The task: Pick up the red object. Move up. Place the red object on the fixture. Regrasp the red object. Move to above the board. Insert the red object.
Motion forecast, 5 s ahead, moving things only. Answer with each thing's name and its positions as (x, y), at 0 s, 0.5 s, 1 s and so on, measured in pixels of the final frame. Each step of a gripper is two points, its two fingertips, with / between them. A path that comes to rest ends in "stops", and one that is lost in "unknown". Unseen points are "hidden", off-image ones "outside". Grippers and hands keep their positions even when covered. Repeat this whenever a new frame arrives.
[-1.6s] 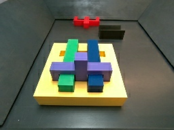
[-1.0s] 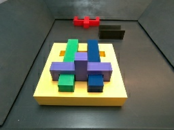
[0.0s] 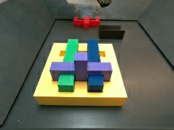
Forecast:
red three-pronged block: (86, 22) (86, 22) (86, 22) (86, 22) (86, 21) (86, 21) (87, 15) (89, 12) (95, 11) (101, 14) (107, 18)
robot gripper: (78, 18)/(94, 19) (80, 21)/(92, 22) (82, 24)/(91, 24) (83, 26)/(90, 26) (83, 25)/(89, 26) (82, 25)/(89, 25) (83, 18)/(90, 19) (85, 15)/(93, 15) (91, 14)/(99, 15) (98, 17)/(106, 17) (104, 19)/(113, 20)

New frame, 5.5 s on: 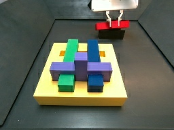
robot gripper: (110, 27)/(119, 26) (110, 27)/(119, 27) (111, 27)/(120, 27) (112, 26)/(121, 25) (109, 26)/(120, 26) (106, 23)/(125, 22) (107, 16)/(128, 15) (106, 14)/(126, 14) (107, 15)/(126, 15) (106, 17)/(125, 17) (105, 19)/(124, 19)

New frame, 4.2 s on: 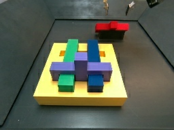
red three-pronged block: (112, 27) (112, 27) (112, 27) (112, 27) (112, 27) (113, 27) (113, 26) (113, 26) (112, 26) (111, 26) (114, 14)
robot gripper: (107, 15)/(126, 16) (106, 17)/(125, 18) (105, 20)/(123, 20) (104, 23)/(122, 22) (104, 28)/(122, 28) (107, 28)/(122, 28) (110, 27)/(120, 28) (110, 27)/(119, 27) (110, 26)/(119, 26) (109, 26)/(118, 26) (111, 13)/(120, 13)

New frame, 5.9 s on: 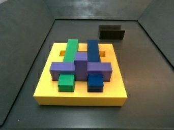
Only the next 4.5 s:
red three-pronged block: hidden hidden hidden hidden (87, 6) (92, 26) (86, 32) (84, 32) (81, 36) (82, 40)
robot gripper: outside outside outside outside outside (85, 21)/(99, 22) (79, 28)/(93, 28) (76, 28)/(90, 28) (74, 33)/(88, 33) (75, 36)/(88, 36)

